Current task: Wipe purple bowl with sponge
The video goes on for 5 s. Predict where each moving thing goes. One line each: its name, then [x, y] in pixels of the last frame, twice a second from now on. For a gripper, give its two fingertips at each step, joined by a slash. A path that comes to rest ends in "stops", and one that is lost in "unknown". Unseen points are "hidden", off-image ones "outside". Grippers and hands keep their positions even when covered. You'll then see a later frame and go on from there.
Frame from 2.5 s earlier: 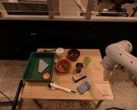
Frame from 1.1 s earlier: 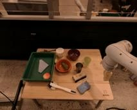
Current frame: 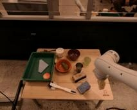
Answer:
robot's right gripper: [102, 89]/[95, 73] [100, 91]/[91, 75] [99, 92]/[89, 77] [98, 94]/[88, 79] [97, 95]/[86, 80] [97, 95]/[85, 81] [96, 95]/[84, 82] [96, 95]/[83, 83] [97, 96]/[82, 84] [96, 96]/[82, 84] [94, 94]/[81, 82]

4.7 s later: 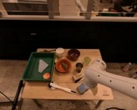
blue sponge: [84, 88] [84, 88] [84, 88] [84, 88] [84, 88] [83, 88] [84, 88] [83, 84] [83, 80] [82, 76] [82, 73]
robot's right gripper: [95, 95]/[82, 83] [92, 94]/[80, 81] [91, 94]/[81, 82] [91, 95]/[82, 82] [90, 96]/[82, 83] [89, 94]/[82, 85] [86, 91]/[85, 89] [88, 87]/[88, 86] [91, 82]/[90, 81] [93, 75]/[92, 74] [89, 72]/[89, 71]

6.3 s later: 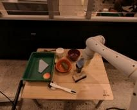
blue sponge: [81, 63] [79, 62] [78, 61] [76, 60] [75, 60] [74, 58] [73, 56] [72, 55] [72, 54] [74, 53] [73, 53]
robot's right gripper: [84, 64]/[83, 63] [82, 62]/[81, 61] [81, 61]/[80, 61] [79, 61]/[79, 60] [78, 61]/[77, 60] [77, 60]/[77, 59] [76, 58]/[76, 57] [75, 56]/[75, 55] [75, 55]/[75, 54] [77, 54]/[77, 53] [78, 52]/[78, 51]

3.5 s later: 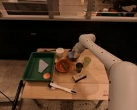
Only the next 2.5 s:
blue sponge: [72, 55] [72, 54] [74, 53] [73, 53] [71, 53] [70, 52]
robot's right gripper: [75, 56]/[75, 55] [75, 55]/[75, 54] [77, 54]/[77, 53] [78, 52]/[78, 51] [73, 52]/[73, 51] [74, 54]/[74, 54]

